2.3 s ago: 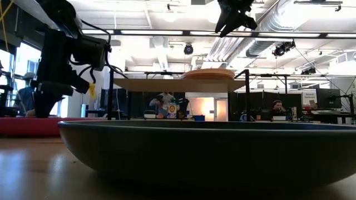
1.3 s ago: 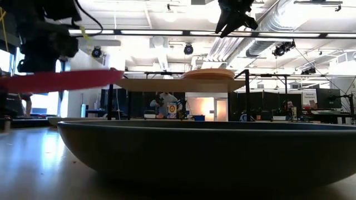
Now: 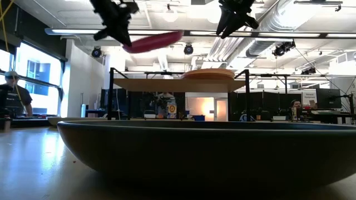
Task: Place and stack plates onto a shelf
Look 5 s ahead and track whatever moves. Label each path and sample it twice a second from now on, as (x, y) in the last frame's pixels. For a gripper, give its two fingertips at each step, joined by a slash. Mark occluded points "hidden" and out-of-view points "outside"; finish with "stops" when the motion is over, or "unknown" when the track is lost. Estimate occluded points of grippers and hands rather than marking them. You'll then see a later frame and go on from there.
red plate: (154, 42) (154, 59) (154, 72) (151, 75) stops
robot's left gripper: (130, 49)/(130, 49) (131, 68)/(131, 68) (132, 73)/(132, 73) (129, 73)/(129, 73) (132, 72)/(133, 72) (126, 70)/(128, 69) (97, 59)/(99, 58) (68, 83)/(70, 83) (65, 98)/(67, 98) (73, 105)/(75, 104) (72, 114)/(74, 114)

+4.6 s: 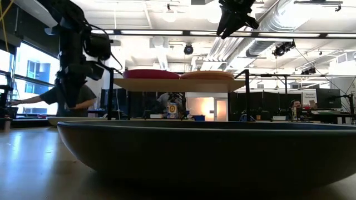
cream plate: (81, 122) (81, 122) (81, 122) (81, 122) (81, 122) (81, 122) (81, 122) (81, 122) (83, 120) (85, 119) (83, 109)
robot's left gripper: (72, 107)/(74, 107) (72, 115)/(74, 115) (66, 116)/(67, 116) (61, 106)/(64, 106) (59, 106)/(66, 106) (49, 107)/(57, 108) (48, 116)/(56, 117) (46, 121)/(54, 123) (50, 123)/(52, 123) (56, 115)/(56, 115) (56, 101)/(56, 101)

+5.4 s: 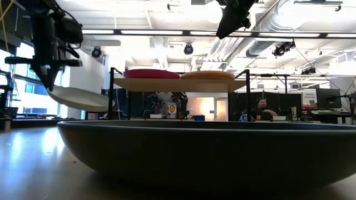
cream plate: (81, 99) (84, 83) (98, 65) (111, 50) (118, 44) (123, 45) (135, 43) (152, 50) (157, 56) (157, 67) (153, 69)
robot's left gripper: (50, 90)/(50, 90) (52, 78)/(52, 78) (72, 67)/(72, 67) (91, 56)/(91, 56) (94, 55)/(94, 55) (98, 54)/(98, 54) (110, 53)/(110, 53) (129, 61)/(129, 61) (134, 66)/(134, 66) (130, 71)/(131, 70) (126, 69)/(128, 67)
robot's right gripper: (217, 37)/(220, 39) (217, 37)/(219, 39) (217, 37)/(219, 39) (219, 38)/(221, 40) (219, 38)/(223, 40) (219, 38)/(223, 40) (220, 39)/(223, 40) (223, 43)/(225, 43) (224, 44)/(227, 45) (226, 46)/(228, 46) (228, 47)/(230, 47)

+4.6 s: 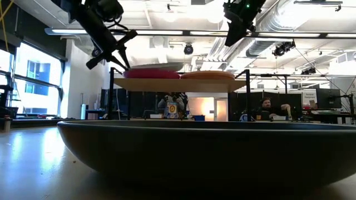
dark green plate: (216, 154) (216, 154) (216, 154) (216, 154) (216, 154) (216, 154) (216, 154) (216, 154) (216, 150) (218, 129) (219, 108)
robot's left gripper: (130, 71)/(130, 71) (125, 66)/(127, 64) (127, 59)/(130, 56) (125, 51)/(128, 48) (125, 42)/(128, 38) (127, 31)/(129, 26) (121, 20)/(123, 14) (108, 24)/(110, 17) (96, 31)/(97, 25) (93, 32)/(94, 27) (88, 37)/(89, 31)
robot's right gripper: (226, 46)/(228, 46) (228, 47)/(230, 47) (227, 47)/(229, 47) (234, 50)/(236, 51) (234, 43)/(237, 46) (229, 29)/(232, 33) (210, 26)/(215, 37) (213, 61)/(216, 71) (213, 102)/(215, 106) (215, 130)/(216, 129) (212, 143)/(216, 141)

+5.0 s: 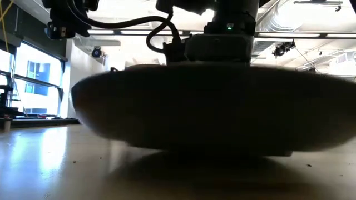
dark green plate: (219, 108) (213, 147) (203, 140) (200, 110) (198, 77) (197, 43) (209, 51) (211, 61) (209, 67) (211, 68) (213, 71)
robot's left gripper: (88, 37)/(89, 31) (87, 38)/(88, 33) (86, 38)/(88, 33) (87, 38)/(88, 33) (92, 40)/(93, 35) (110, 45)/(113, 41) (118, 46)/(121, 43) (117, 50)/(120, 48) stops
robot's right gripper: (212, 143)/(216, 141) (221, 137)/(221, 137) (214, 122)/(214, 122) (212, 89)/(213, 89) (214, 62)/(214, 62) (218, 40)/(218, 40) (228, 46)/(228, 46) (228, 58)/(228, 58) (228, 65)/(228, 65) stops

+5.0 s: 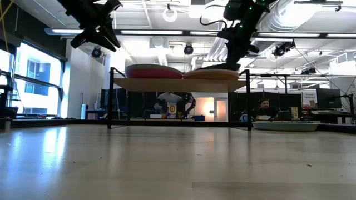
robot's right gripper: (227, 65)/(230, 66) (226, 63)/(230, 64) (249, 58)/(252, 60) (277, 75)/(279, 78) (287, 100)/(289, 101) (284, 103)/(280, 103) (285, 104)/(280, 104) (292, 115)/(288, 114) (298, 123)/(294, 122) (298, 128)/(294, 127) (297, 126)/(297, 126)

